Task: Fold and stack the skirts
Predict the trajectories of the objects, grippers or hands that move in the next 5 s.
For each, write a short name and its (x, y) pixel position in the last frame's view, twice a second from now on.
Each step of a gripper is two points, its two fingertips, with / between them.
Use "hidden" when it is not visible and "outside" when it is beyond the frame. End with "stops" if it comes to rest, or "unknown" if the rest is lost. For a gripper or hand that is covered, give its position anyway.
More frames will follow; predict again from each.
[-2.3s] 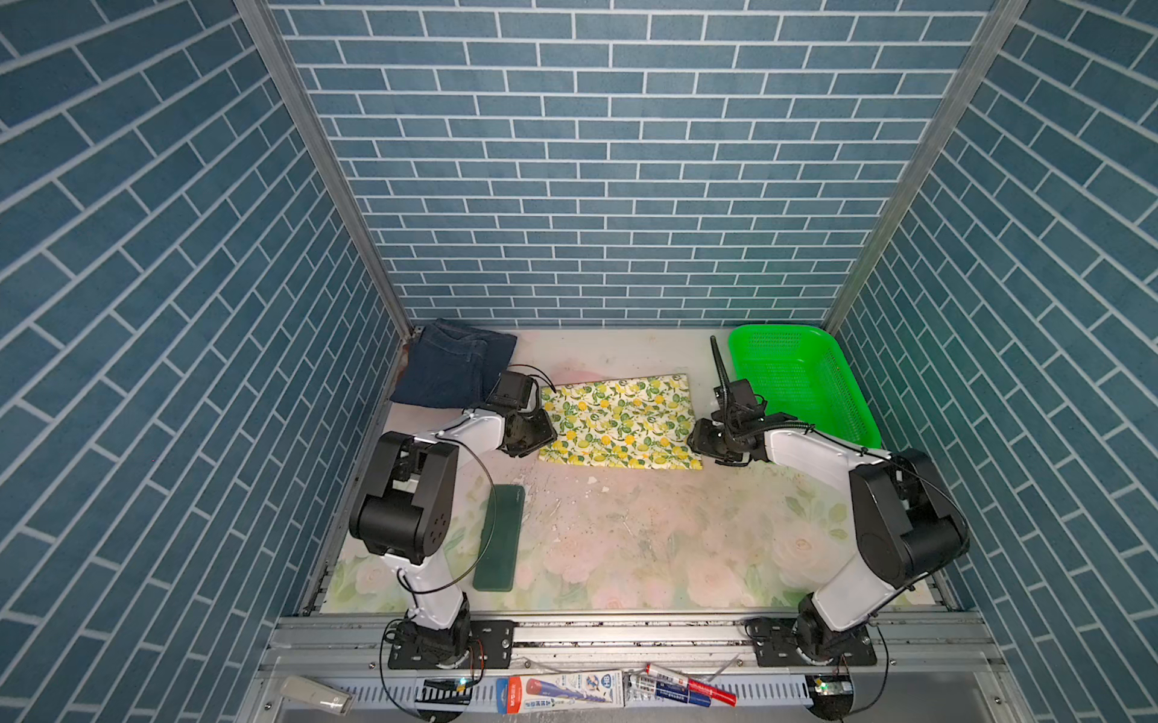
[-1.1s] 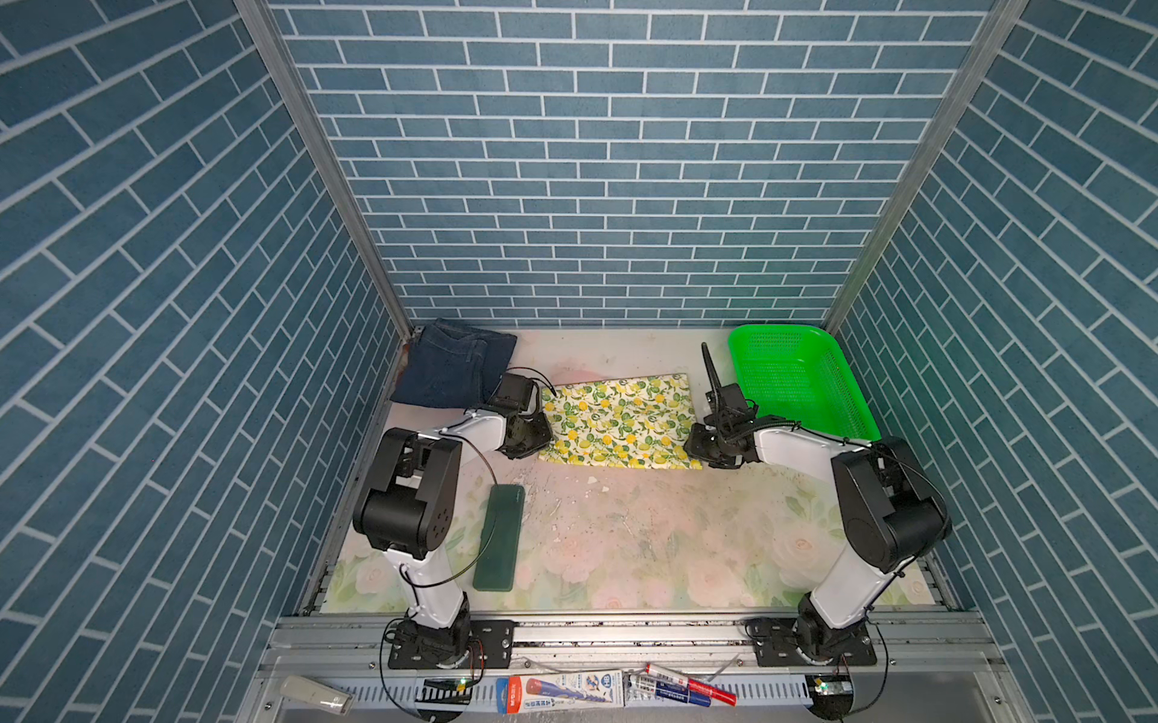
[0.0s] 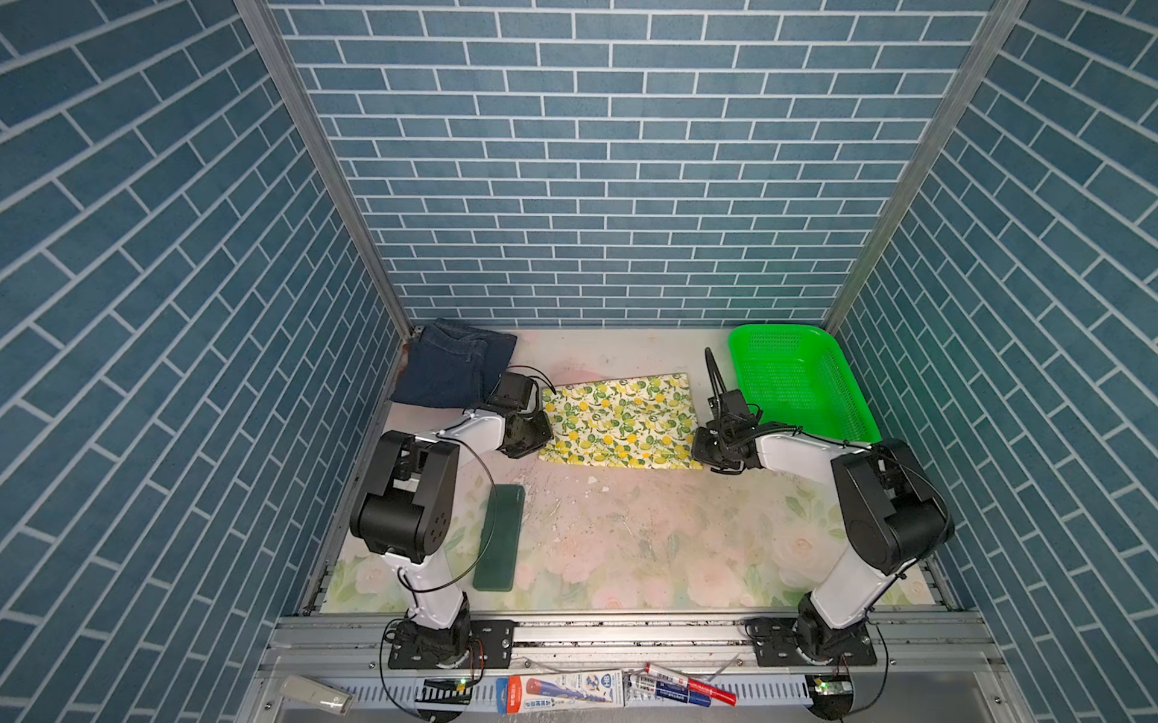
left gripper: (543, 446)/(552, 436) (543, 446)/(552, 436) (543, 421)/(550, 410) (537, 432)/(546, 421) (539, 449)/(548, 439) (546, 437)/(555, 428) (552, 427)/(561, 420) (553, 430)/(562, 422) (555, 430)/(564, 423) (551, 425)/(561, 419) (550, 405)/(562, 400)
right gripper: (695, 461)/(691, 452) (695, 459)/(689, 450) (700, 452)/(697, 443) (702, 452)/(700, 443) (697, 478)/(693, 469) (698, 470)/(695, 459) (697, 446)/(693, 437) (689, 434)/(685, 425) (686, 432)/(682, 423) (684, 434)/(680, 425) (673, 434)/(669, 425)

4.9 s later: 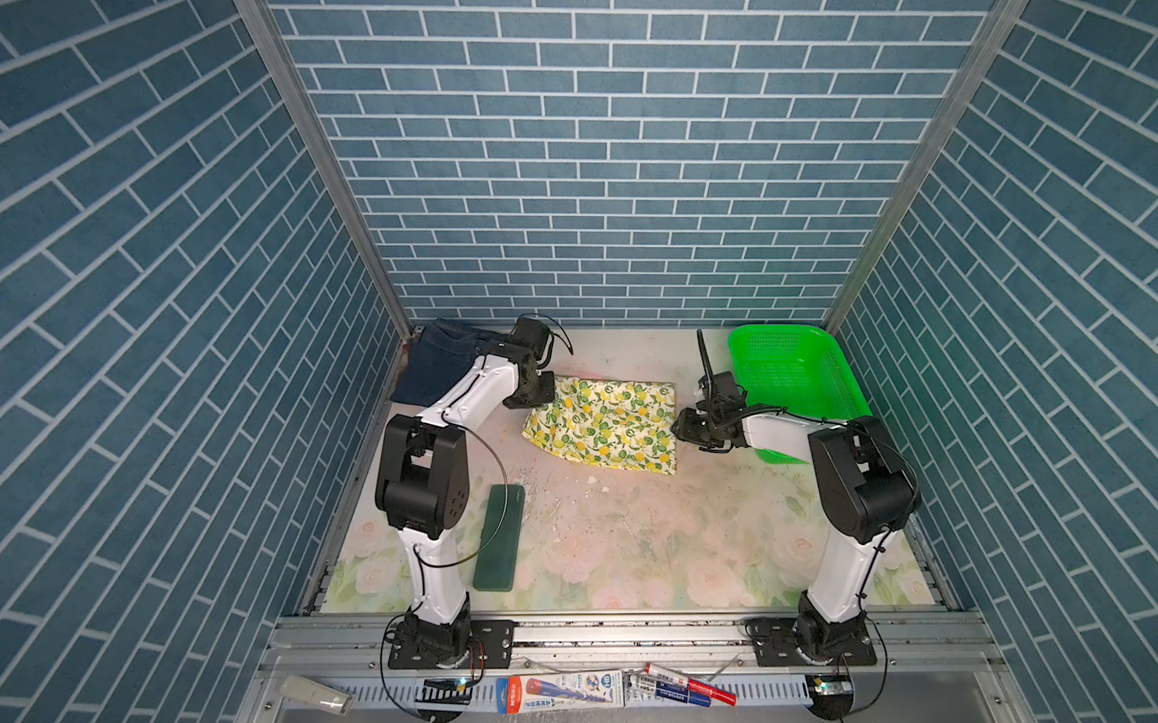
left gripper: (541, 407)/(552, 401) (588, 398)/(600, 395) (622, 408)/(635, 406) (650, 410)/(661, 406) (674, 392)/(681, 383) (622, 394)/(622, 377) (579, 412)/(575, 395) (581, 429)/(577, 414) (583, 439)/(581, 425) stops
right gripper: (675, 436)/(671, 427) (666, 430)/(662, 421) (661, 428)/(657, 419) (660, 430)/(656, 420) (663, 433)/(658, 421) (664, 437)/(660, 424) (654, 445)/(648, 429) (642, 455)/(633, 437) (642, 453)/(632, 435) (654, 430)/(646, 412) (663, 418)/(658, 397)

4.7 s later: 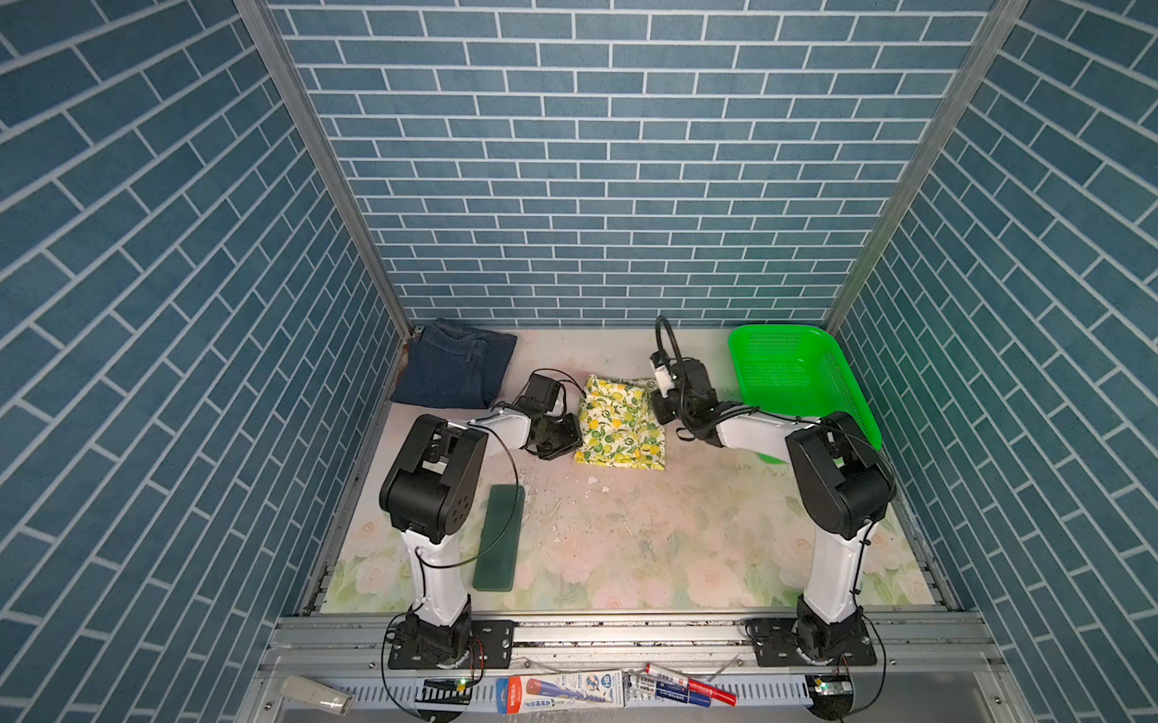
left gripper: (579, 446)/(581, 434) (582, 444)/(582, 431) (590, 436)/(586, 423) (583, 436)/(581, 421) (583, 434)/(580, 419) (583, 434)/(579, 419) (583, 432)/(579, 417) (592, 412)/(590, 397) (602, 402)/(601, 387) stops
right gripper: (659, 421)/(651, 403) (659, 418)/(652, 397) (644, 419)/(631, 401) (632, 419)/(618, 403) (645, 413)/(633, 395) (655, 402)/(643, 385) (662, 401)/(651, 386) (664, 401)/(655, 386) (660, 399)/(653, 385) (652, 401)/(645, 386) (642, 405)/(633, 389)

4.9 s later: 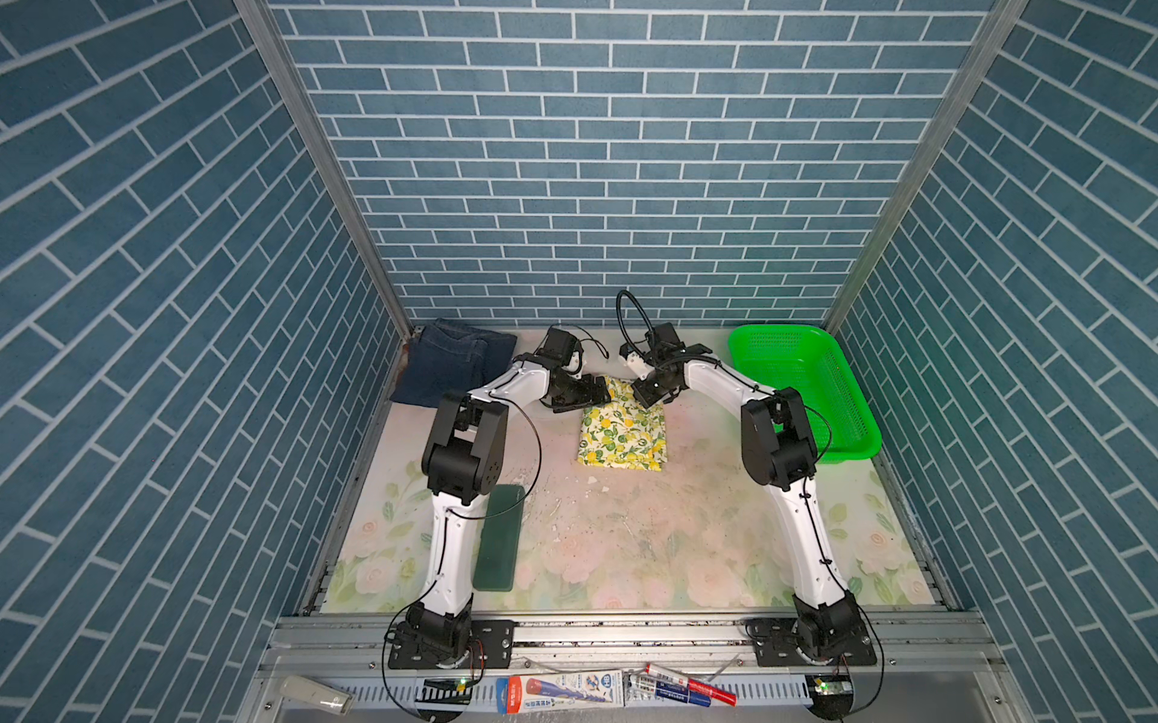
lemon print skirt: (622, 425) (622, 428) (619, 430) (582, 391) (541, 351) (496, 321) (461, 325) (461, 352) stops
left gripper: (608, 401)/(606, 387) (612, 396)/(608, 381) (606, 399)/(608, 390) (574, 366)/(574, 357) (538, 333)/(536, 324) (493, 311)/(491, 302) (449, 318)/(447, 309) (440, 352)/(438, 343) (435, 361)/(436, 346) (441, 363)/(439, 345) (460, 384)/(452, 363)
right gripper: (642, 405)/(633, 389) (642, 407)/(631, 392) (644, 412)/(633, 398) (667, 411)/(656, 391) (685, 408)/(673, 383) (684, 408)/(671, 383) (681, 409)/(669, 384) (677, 414)/(664, 387) (679, 412)/(666, 385) (692, 410)/(682, 382) (730, 424)/(728, 395)

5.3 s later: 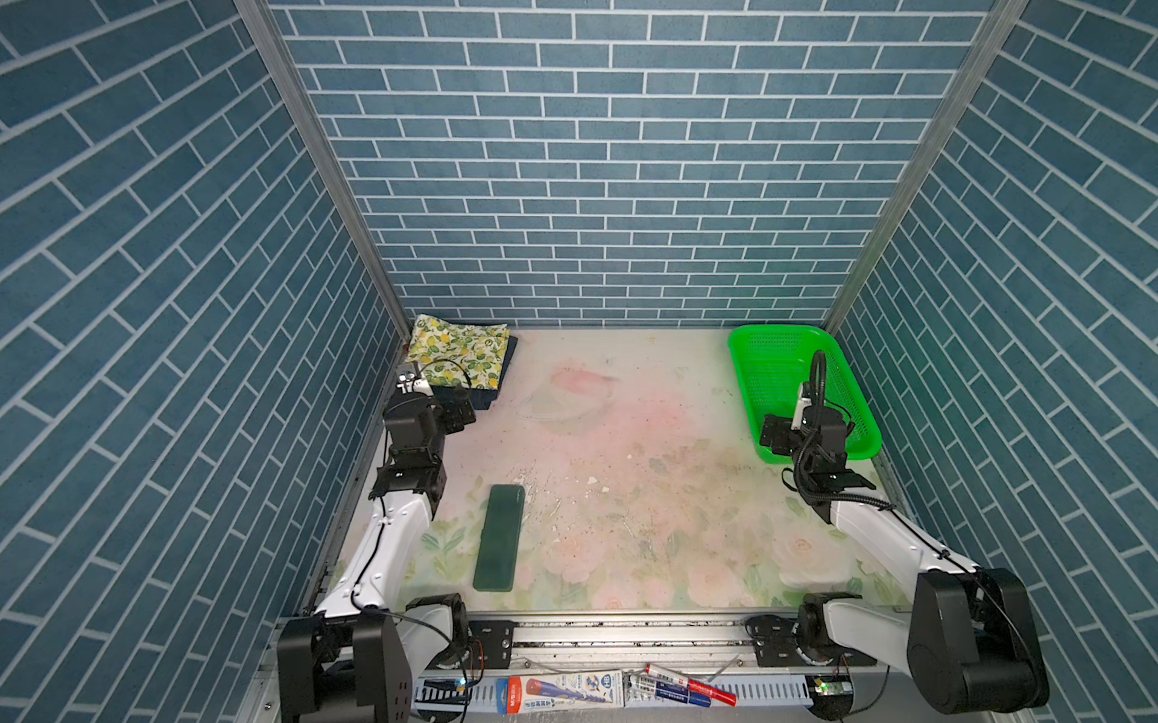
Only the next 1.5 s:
left gripper: (472, 419)/(467, 399) (487, 448)/(485, 425) (501, 457)/(499, 434) (499, 454)/(498, 428)

